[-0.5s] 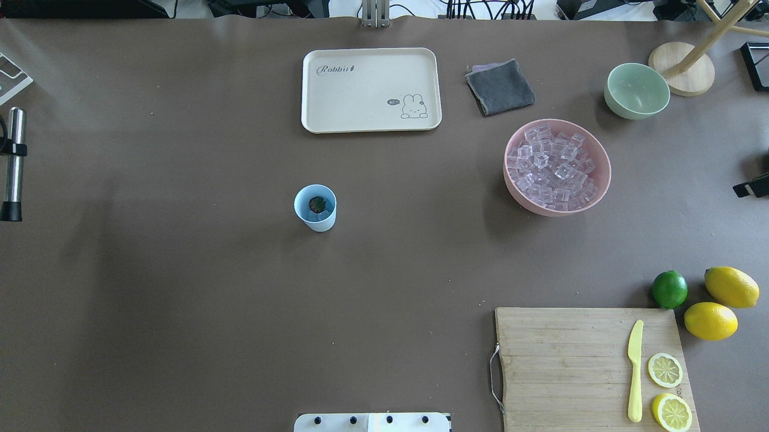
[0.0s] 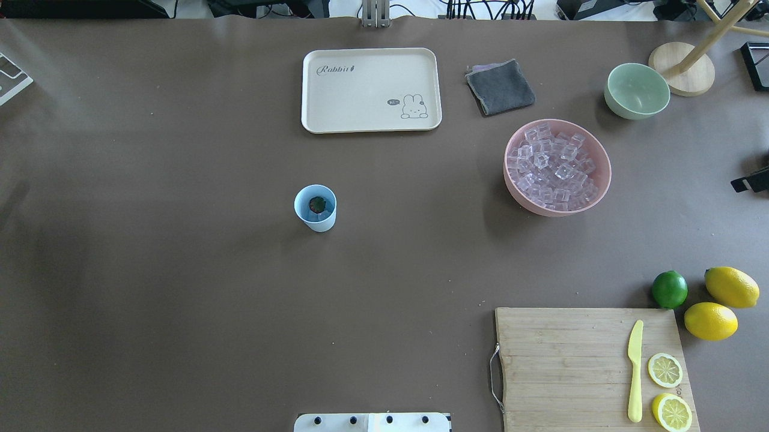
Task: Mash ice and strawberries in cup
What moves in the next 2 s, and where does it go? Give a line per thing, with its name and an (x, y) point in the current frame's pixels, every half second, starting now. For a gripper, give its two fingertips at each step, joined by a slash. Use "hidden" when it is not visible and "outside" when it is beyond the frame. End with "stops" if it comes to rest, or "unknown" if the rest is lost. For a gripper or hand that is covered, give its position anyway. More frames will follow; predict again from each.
robot's left gripper: outside outside/(2, 179) outside outside outside
robot's right gripper: (736, 187)/outside (734, 182)/outside (737, 181)/outside (768, 176)/outside outside

